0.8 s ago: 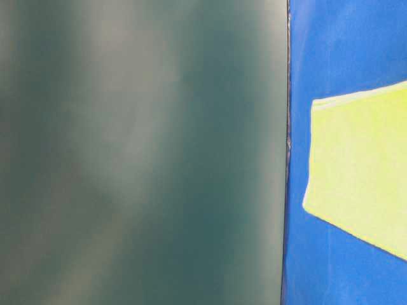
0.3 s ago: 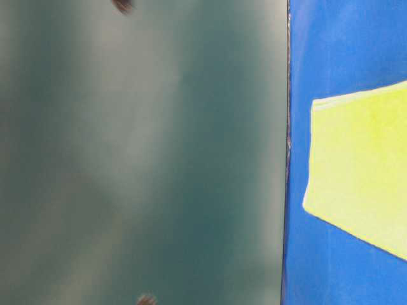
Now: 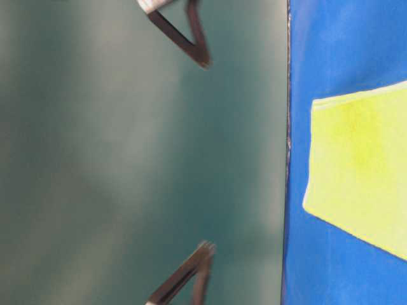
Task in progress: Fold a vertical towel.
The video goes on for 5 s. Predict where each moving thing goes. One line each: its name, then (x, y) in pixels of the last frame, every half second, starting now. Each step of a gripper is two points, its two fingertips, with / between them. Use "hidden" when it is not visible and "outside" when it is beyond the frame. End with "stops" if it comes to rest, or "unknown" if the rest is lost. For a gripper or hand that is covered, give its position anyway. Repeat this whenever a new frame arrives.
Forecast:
yellow towel: (365, 165) (365, 165) (365, 165) (364, 163) (358, 158) (350, 150) (335, 144) (331, 142) (344, 140) (360, 139) (365, 139)
left gripper: (205, 241)/(214, 245) (284, 200)/(289, 204) (316, 188)/(322, 192) (312, 194)/(316, 197) (300, 188)/(303, 191) (287, 186)/(291, 189) (252, 176)/(257, 179) (259, 187)/(266, 191) (300, 191)/(307, 196) (345, 193)/(354, 199) (371, 200)/(389, 206)
right gripper: (205, 69)/(211, 64) (289, 114)/(293, 110) (319, 120)/(323, 116) (316, 119)/(320, 116) (303, 117)/(307, 113) (289, 115)/(293, 112) (241, 112)/(246, 108) (248, 93)/(253, 88) (285, 85)/(291, 79) (327, 79)/(333, 74) (355, 71)/(370, 63)

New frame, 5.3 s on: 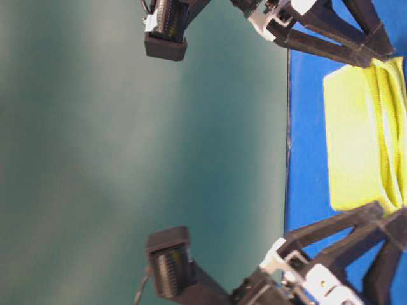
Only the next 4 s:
left gripper: (379, 205)/(406, 211) (253, 229)/(272, 244) outside outside outside outside outside outside outside
right gripper: (366, 65)/(390, 55) (238, 59)/(251, 50) outside outside outside outside outside outside outside

